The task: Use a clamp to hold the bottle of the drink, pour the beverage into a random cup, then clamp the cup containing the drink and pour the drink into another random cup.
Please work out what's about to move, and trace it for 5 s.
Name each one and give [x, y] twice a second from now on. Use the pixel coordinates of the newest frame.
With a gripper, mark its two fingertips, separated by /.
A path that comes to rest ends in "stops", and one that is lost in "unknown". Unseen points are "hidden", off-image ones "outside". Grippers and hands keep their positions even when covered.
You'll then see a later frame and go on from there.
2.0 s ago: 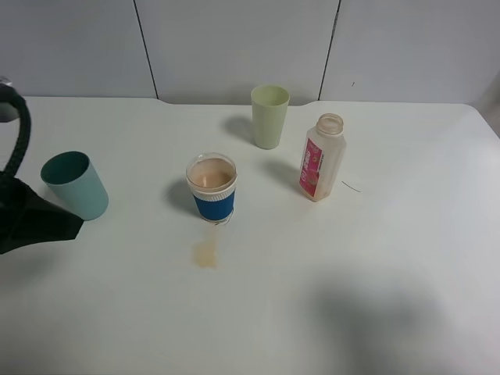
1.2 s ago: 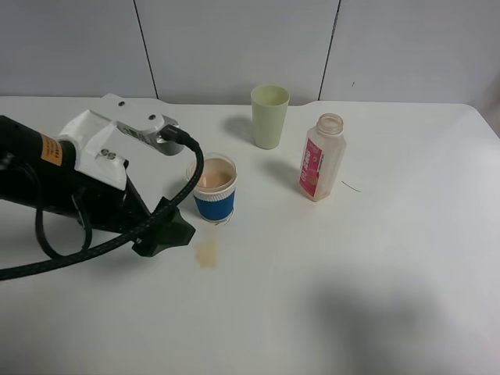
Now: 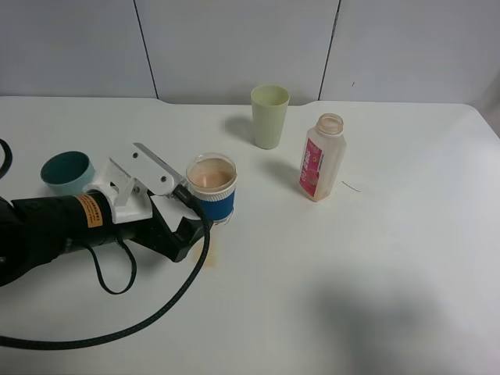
clear cup with blue sleeve: [212, 188] [212, 188] [212, 188] [212, 188] [213, 188] [217, 189] [220, 187] [215, 172] [185, 140] [145, 102] [46, 81]
black two-finger gripper: [212, 223]/[173, 191] [224, 210]/[178, 175] [227, 209]/[179, 174] [231, 215]/[183, 179] [252, 203]/[201, 169] [250, 200]/[205, 171] [245, 197]/[207, 174] [241, 182]/[202, 161] [214, 147]/[174, 129] [179, 103]/[136, 89] [83, 83]/[41, 74]

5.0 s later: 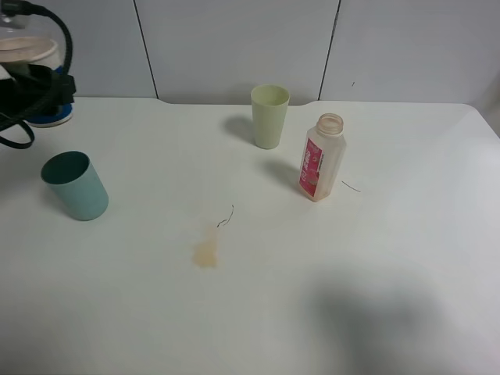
clear cup with blue sleeve: [37, 80] [1, 117] hidden [5, 143] [8, 143] stops
black two-finger gripper: [75, 82]/[33, 73] [14, 113]/[0, 104] [16, 141]/[1, 132] [36, 150]/[2, 136] [37, 154]/[4, 131] [37, 160]/[8, 127] [36, 162]/[9, 126] [33, 161]/[9, 124] [30, 161]/[9, 123] [28, 163]/[9, 122] [25, 164]/[9, 122]

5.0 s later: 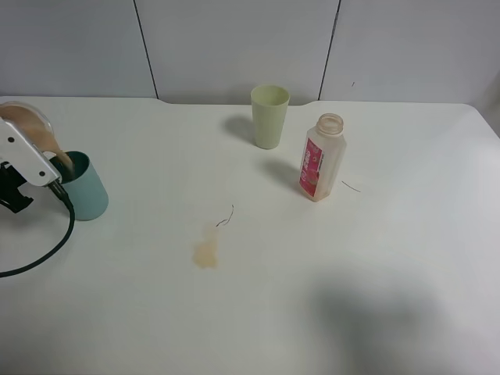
black two-finger gripper: [25, 164]/[9, 122] [23, 165]/[9, 121] [22, 164]/[9, 120] [20, 164]/[9, 118] [17, 164]/[9, 117] [16, 164]/[9, 117] [14, 164]/[9, 116] [11, 163]/[9, 115] [9, 163]/[9, 114] [7, 163]/[9, 113] [14, 156]/[9, 110]

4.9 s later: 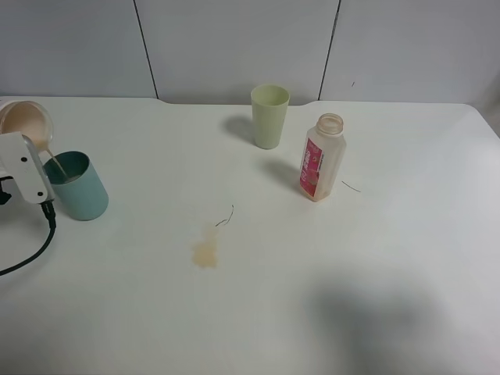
clear cup with blue sleeve: [11, 134] [12, 121] [12, 108] [20, 94] [38, 80] [87, 70] [152, 91] [191, 120] [197, 153] [194, 174] [196, 187]
black two-finger gripper: [11, 161]/[9, 112] [26, 139]/[7, 104] [40, 117]/[5, 95] [57, 97]/[11, 85] [76, 79]/[26, 71] [127, 75]/[77, 63] [187, 107]/[144, 84] [221, 133]/[180, 110] [224, 167]/[184, 144] [219, 188]/[180, 164] [221, 201]/[183, 176]

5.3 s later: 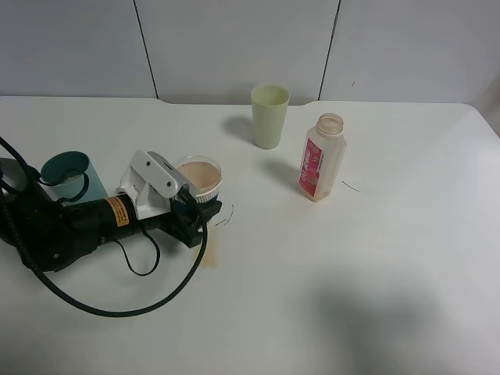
clear cup with blue sleeve: [197, 190] [206, 184] [214, 188] stops
black two-finger gripper: [222, 204]/[184, 179] [231, 198]/[193, 172] [239, 202]/[202, 176] [241, 203]/[199, 170] [244, 205]/[197, 165] [227, 204]/[184, 167] [199, 196]/[155, 162] [145, 151]/[87, 120] outside outside outside

